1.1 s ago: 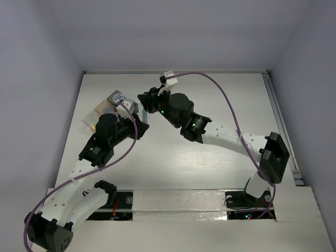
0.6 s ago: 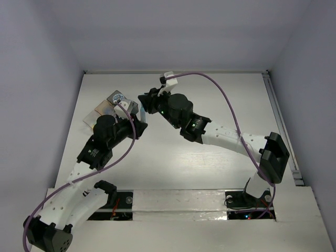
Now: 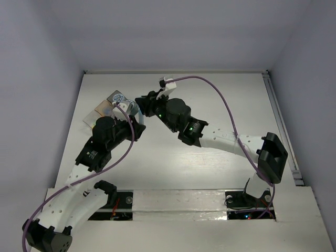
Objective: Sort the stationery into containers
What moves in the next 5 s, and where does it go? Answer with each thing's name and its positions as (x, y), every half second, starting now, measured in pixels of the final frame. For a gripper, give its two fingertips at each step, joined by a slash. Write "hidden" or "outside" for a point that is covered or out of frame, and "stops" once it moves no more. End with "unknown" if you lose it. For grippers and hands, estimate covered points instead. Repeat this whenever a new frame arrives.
light blue highlighter: (141, 115) (141, 115) (140, 115) (141, 124) (141, 122) (139, 105) (128, 104) (111, 112) (100, 118) hidden hidden
left gripper: (145, 127)/(139, 124) (146, 126)/(139, 123) (145, 125)/(139, 123) (145, 135)/(139, 132) (144, 134)/(139, 131) (144, 117)/(137, 115) (134, 116)/(128, 115) (119, 123)/(113, 124) (108, 126)/(104, 130) (107, 122)/(103, 127) (106, 122)/(102, 127)
right gripper: (135, 100)/(142, 112) (137, 98)/(143, 111) (135, 103)/(142, 115) (137, 113)/(144, 123) (142, 120)/(150, 131) (153, 123)/(163, 137) (166, 123)/(177, 139) (174, 128)/(184, 142) (178, 132)/(188, 145) (175, 134)/(186, 147) (175, 135)/(187, 147)

